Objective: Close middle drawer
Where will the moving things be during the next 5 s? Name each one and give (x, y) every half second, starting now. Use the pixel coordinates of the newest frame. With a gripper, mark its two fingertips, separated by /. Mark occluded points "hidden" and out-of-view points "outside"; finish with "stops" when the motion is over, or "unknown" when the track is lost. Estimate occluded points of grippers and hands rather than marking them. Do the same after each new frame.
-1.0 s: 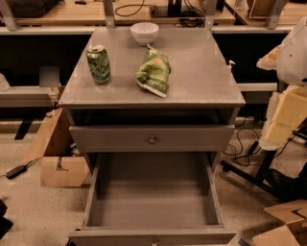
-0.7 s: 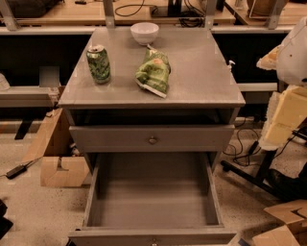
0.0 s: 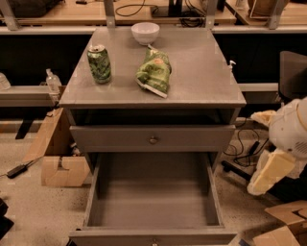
gray wooden drawer: (153, 200) (153, 200) (153, 200) (153, 200) (153, 200) (153, 200) (153, 200) (153, 199) (153, 197) (153, 192) (153, 188)
robot gripper: (251, 116)/(251, 191) (243, 171)/(239, 209) (237, 200)/(237, 204) (234, 202)/(233, 206) (225, 223)/(224, 227) (217, 243)/(217, 244) (209, 244)/(209, 244) (202, 244)/(202, 244) (197, 239)/(197, 244) (196, 233)/(195, 239) (193, 225)/(192, 230)

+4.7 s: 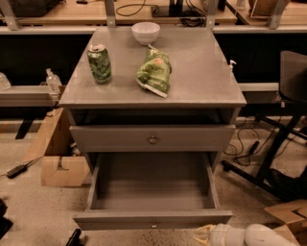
gray wooden drawer: (153, 190) (153, 187) (153, 183) (153, 181) (153, 179) (153, 177) (153, 176) (153, 175) (153, 173) (153, 171) (153, 169)
robot gripper: (195, 231)/(194, 237) (191, 221)/(190, 226) (187, 211)/(186, 215) (185, 208)/(184, 211) (183, 204)/(183, 207) (182, 200)/(182, 203) (183, 198)/(182, 201) (183, 195)/(183, 198) (183, 191)/(183, 193) (184, 188)/(183, 191) (184, 183)/(184, 186)

